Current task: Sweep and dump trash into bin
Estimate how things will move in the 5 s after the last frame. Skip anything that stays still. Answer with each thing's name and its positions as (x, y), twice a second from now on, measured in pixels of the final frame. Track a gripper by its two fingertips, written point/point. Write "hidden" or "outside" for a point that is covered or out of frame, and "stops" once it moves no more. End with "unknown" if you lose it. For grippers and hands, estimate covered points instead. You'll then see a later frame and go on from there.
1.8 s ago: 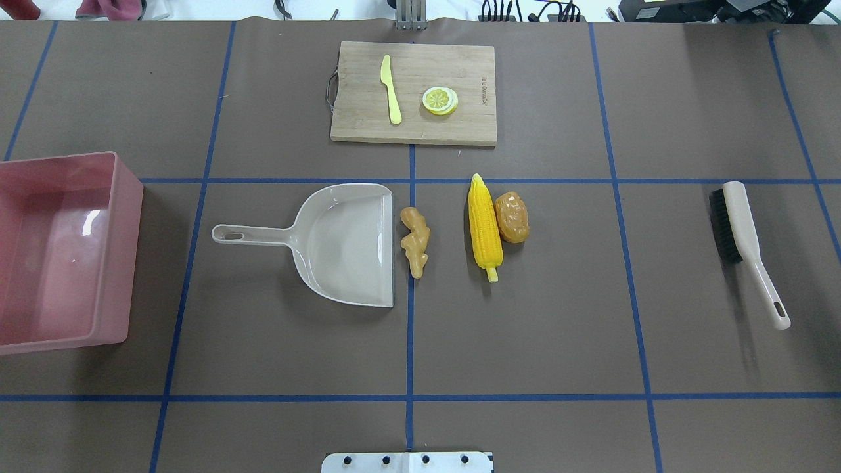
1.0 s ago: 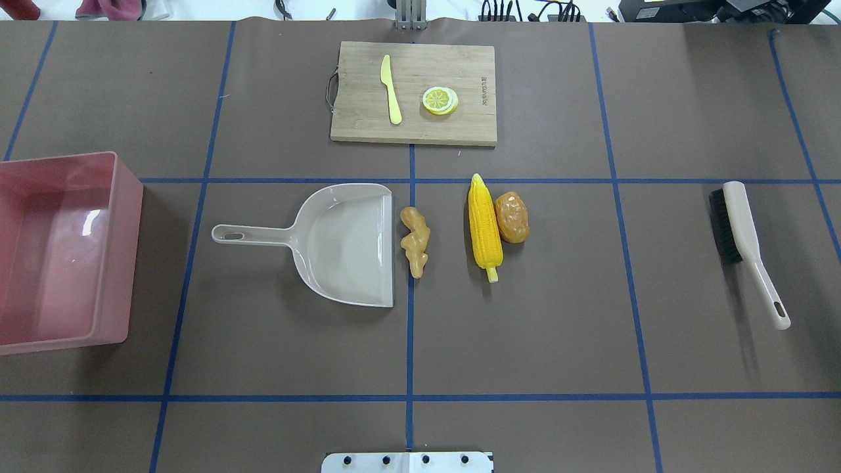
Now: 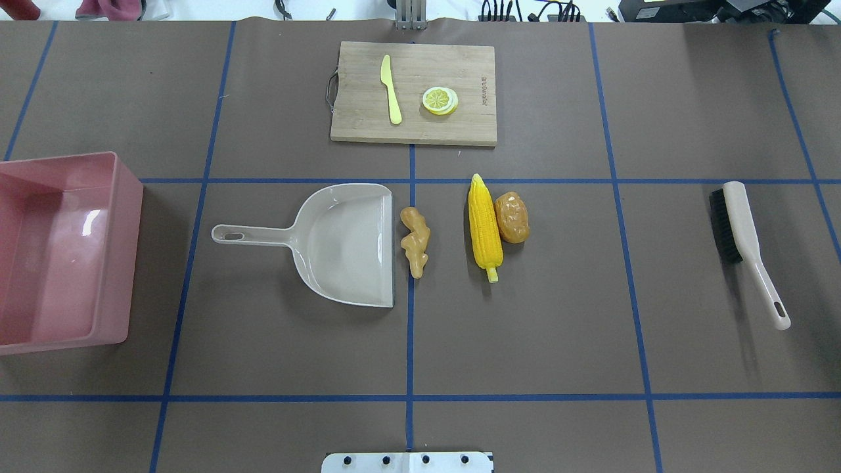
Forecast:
white brush with black bristles: (746, 246) (746, 246) (746, 246) (746, 246) (746, 246) (746, 246) (746, 246) (746, 246) (746, 246) (751, 233) (738, 196)
robot's left gripper: outside outside outside/(20, 174) (117, 197)/(140, 229) (199, 224)/(217, 264) (201, 210)/(217, 254) (209, 201)/(223, 247) (221, 204)/(232, 251) (230, 208)/(234, 254) (234, 206)/(237, 254) (243, 217)/(244, 264)
robot's right gripper: outside outside outside outside (824, 171)/outside (766, 221)/(819, 220) (763, 260)/(815, 261) (748, 290)/(800, 289) (740, 303)/(789, 300) (753, 303)/(768, 302) (749, 258)/(764, 258)

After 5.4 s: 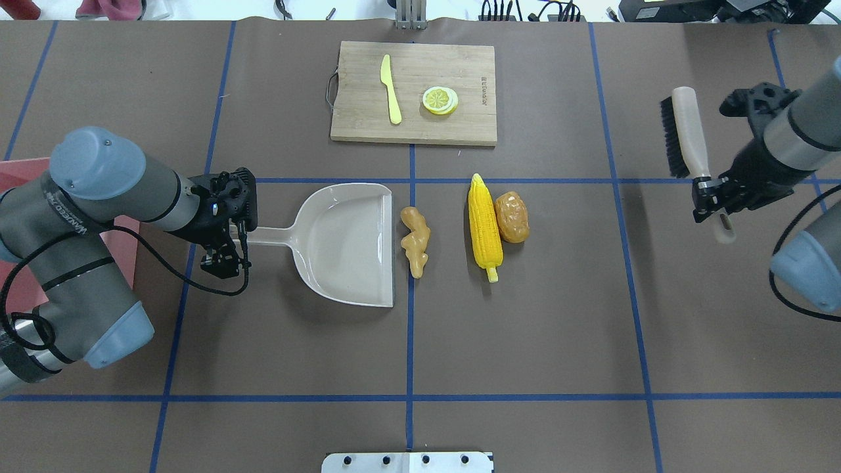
white dustpan: (323, 243) (323, 243) (323, 243) (323, 243) (323, 243) (321, 244) (316, 245) (309, 248) (302, 250) stops
white brush with black bristles: (695, 156) (617, 192) (581, 232) (531, 238) (479, 246) (444, 255) (425, 261) (410, 263) (396, 265) (372, 262) (353, 248)
yellow corn cob: (485, 227) (485, 227) (485, 227) (469, 231) (431, 244) (401, 256) (384, 262) (374, 266) (364, 271) (354, 276) (353, 270)
tan ginger root: (415, 242) (415, 242) (415, 242) (415, 242) (397, 252) (374, 266) (358, 276) (347, 283) (335, 289) (324, 288) (319, 288)
brown potato: (511, 217) (511, 217) (511, 217) (495, 217) (451, 220) (416, 226) (392, 227) (372, 223) (351, 219) (328, 221) (316, 223)
robot's left gripper: (244, 218)/(246, 265) (246, 219)/(247, 265) (247, 220)/(248, 267) (248, 219)/(250, 265) (249, 219)/(251, 266) (248, 220)/(249, 266) (247, 219)/(248, 266) (246, 220)/(248, 266) (245, 221)/(247, 267) (239, 234)/(241, 274) (238, 251)/(238, 272)
robot's right gripper: (695, 222)/(711, 221) (627, 252)/(643, 248) (596, 288)/(611, 284) (545, 294)/(560, 291) (486, 295)/(500, 292) (454, 309)/(469, 306) (426, 321)/(440, 317) (406, 324)/(421, 321) (401, 325)/(416, 323) (374, 322)/(388, 320) (337, 315)/(353, 316)

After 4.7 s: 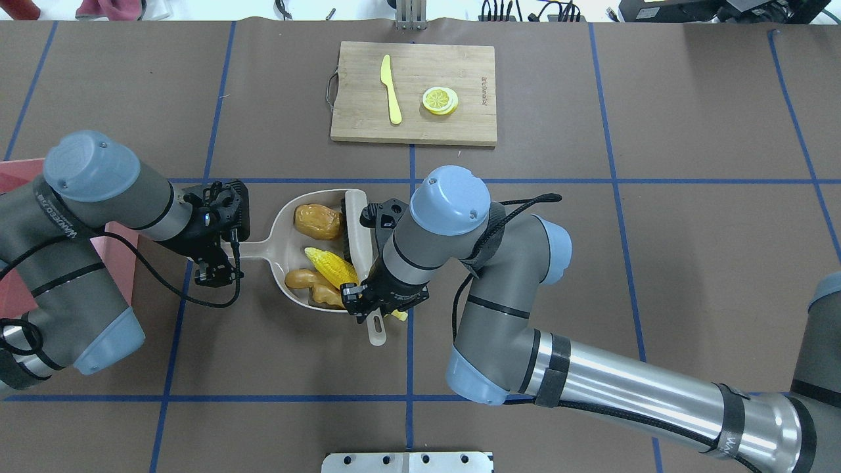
white dustpan: (300, 250) (300, 250) (300, 250) (300, 249) (300, 248) (300, 247) (300, 241) (301, 236) (302, 232) (309, 219) (263, 191)
white brush with black bristles: (363, 260) (347, 240) (404, 207) (441, 236) (448, 273) (422, 286) (397, 278) (371, 269) (371, 254) (456, 183) (570, 153)
yellow corn cob: (351, 280) (354, 263) (355, 261) (355, 260) (355, 259) (353, 258) (348, 254) (343, 250) (342, 247) (346, 231) (297, 198)
tan ginger root: (319, 288) (319, 288) (320, 288) (321, 287) (321, 286) (321, 285) (322, 280) (324, 275) (326, 272) (334, 259) (292, 229)
brown potato: (319, 222) (313, 223) (313, 223) (313, 223) (313, 222) (313, 221) (314, 216) (315, 211) (316, 206) (318, 192) (264, 164)
robot's left gripper: (238, 242)/(238, 276) (238, 253)/(239, 271) (238, 253)/(238, 270) (238, 251)/(238, 268) (238, 250)/(238, 267) (239, 250)/(239, 267) (239, 249)/(240, 266) (239, 242)/(240, 258) (242, 238)/(243, 255) (247, 232)/(249, 249) (222, 218)/(226, 235)
robot's right gripper: (360, 321)/(374, 319) (333, 306)/(349, 307) (390, 262)/(405, 266) (439, 285)/(454, 289) (446, 332)/(462, 333) (416, 355)/(432, 355) (385, 353)/(401, 353) (356, 342)/(372, 342) (357, 322)/(375, 324) (424, 268)/(442, 273) (608, 161)/(622, 169)

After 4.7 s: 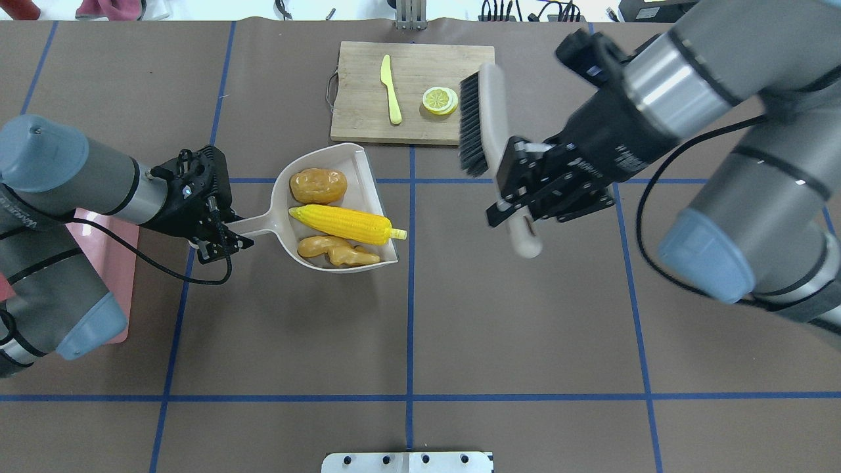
white dustpan: (313, 213) (232, 177) (151, 141) (23, 150) (6, 203) (7, 228) (6, 260) (5, 276) (8, 281) (3, 301) (3, 296)
white brush with black bristles: (497, 148) (615, 155) (733, 162) (769, 208) (787, 239) (794, 262) (793, 267) (790, 268) (779, 271) stops
yellow corn cob: (347, 223) (267, 183) (186, 142) (43, 148) (6, 186) (13, 215) (15, 252) (16, 266) (47, 219) (57, 217) (67, 219)
tan ginger root: (338, 252) (263, 215) (189, 177) (47, 185) (10, 217) (12, 247) (14, 284) (15, 305) (63, 280) (73, 276) (74, 276)
brown potato: (318, 185) (230, 151) (143, 116) (8, 125) hidden hidden hidden hidden (85, 197) (97, 191) (99, 190)
robot's left gripper: (246, 228)/(249, 244) (198, 209)/(203, 225) (104, 181)/(113, 197) outside outside outside outside outside outside outside outside
robot's right gripper: (485, 226)/(502, 232) (665, 150)/(677, 158) (752, 220)/(763, 223) (781, 273)/(792, 273) (808, 303)/(821, 303) (822, 326)/(836, 324) (821, 329)/(835, 327) (816, 329)/(830, 328) (807, 327)/(836, 324) (802, 325)/(840, 321) (814, 259)/outside

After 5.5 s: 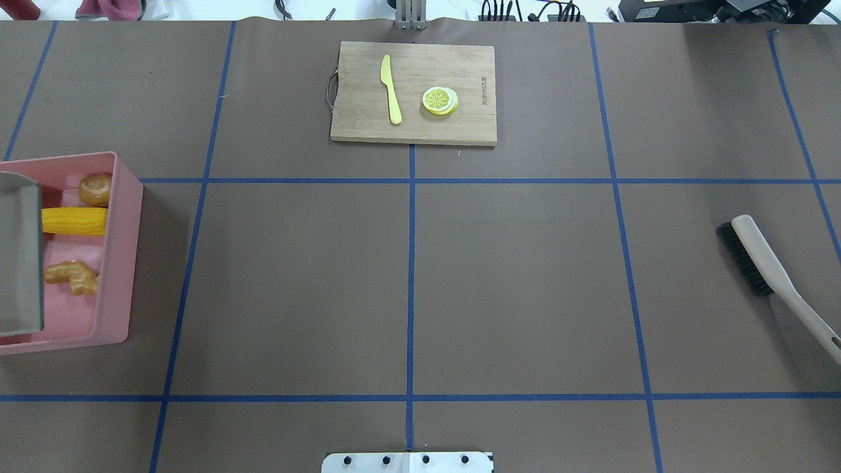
white dustpan: (8, 252) (82, 248) (172, 252) (271, 259) (314, 266) (330, 272) stops
robot's left gripper: outside outside (137, 241)/(131, 261) (228, 244)/(223, 262) (260, 248)/(256, 265) (272, 254)/(268, 271) (273, 241)/(263, 280) (225, 181)/(218, 229) (72, 131)/(82, 178) outside outside

